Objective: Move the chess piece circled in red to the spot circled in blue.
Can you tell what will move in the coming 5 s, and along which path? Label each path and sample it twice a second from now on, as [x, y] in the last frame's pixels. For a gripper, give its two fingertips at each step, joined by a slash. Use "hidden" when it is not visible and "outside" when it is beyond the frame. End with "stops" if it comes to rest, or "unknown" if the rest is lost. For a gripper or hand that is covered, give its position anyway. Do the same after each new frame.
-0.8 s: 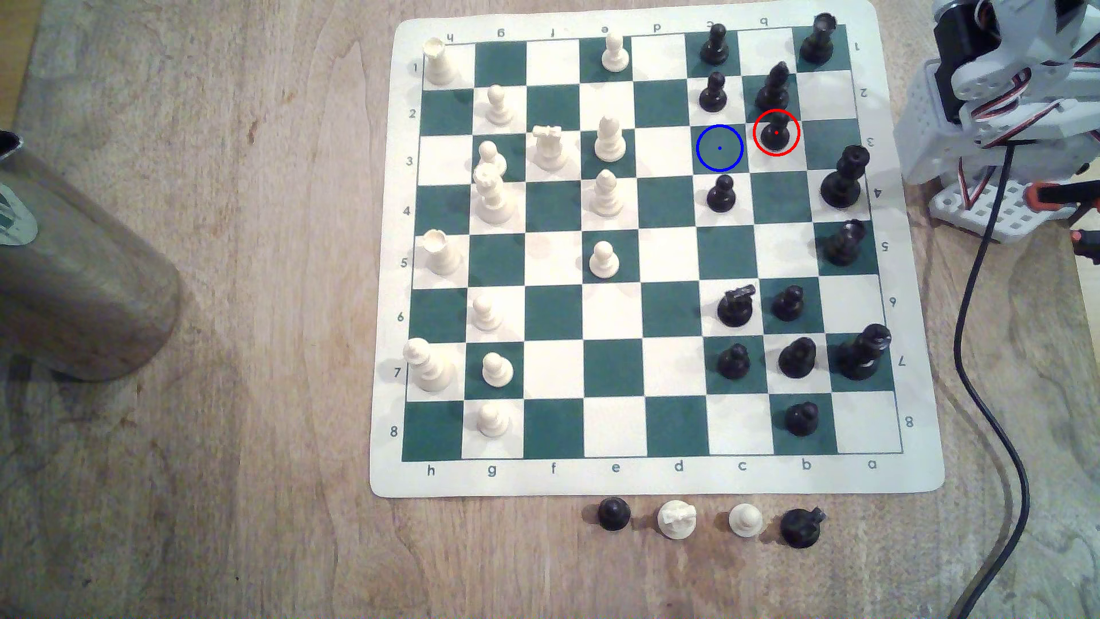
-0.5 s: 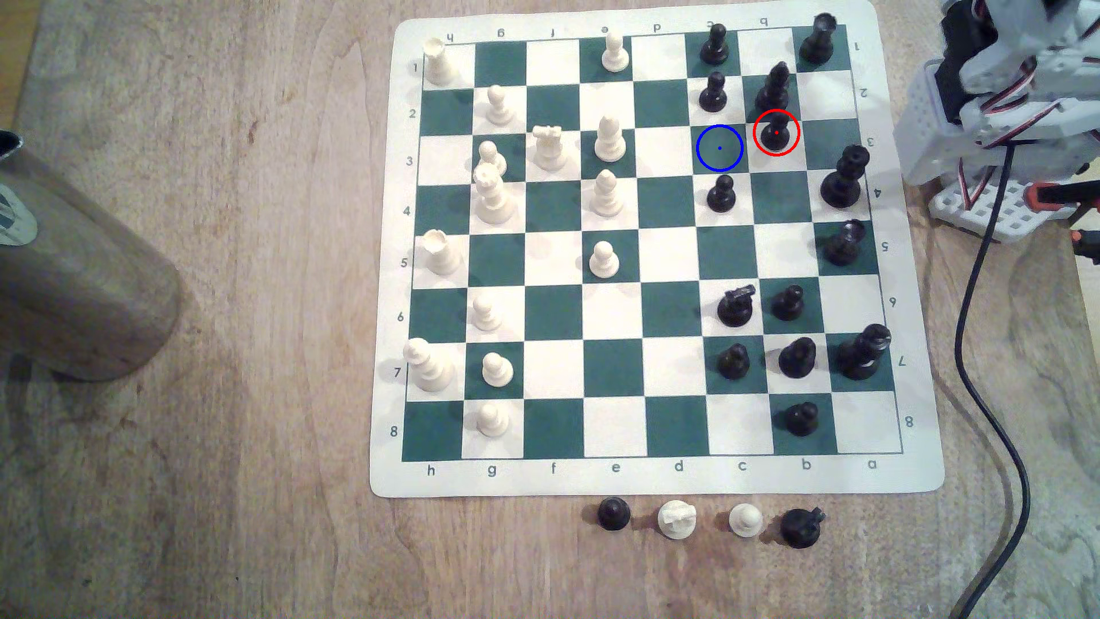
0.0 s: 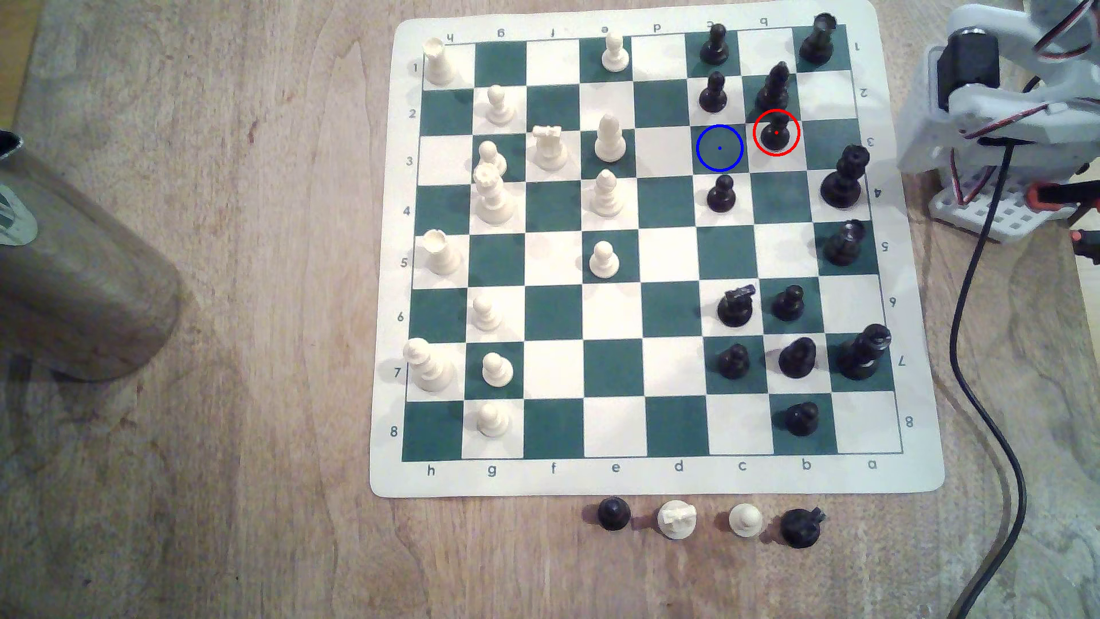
black chess pawn: [775, 132] [775, 132] [775, 132] [775, 132] [775, 132] [775, 132] [775, 132] [775, 132] [778, 125] [751, 123] [726, 140]
gripper: outside outside outside/[759, 24] [801, 81]/[795, 105] [779, 96]/[774, 119] [776, 114]/[772, 131] [768, 119]/[765, 133] [763, 121]/[760, 132] [779, 110]/[778, 118] [736, 117]/[734, 125] [713, 128]/[711, 136]

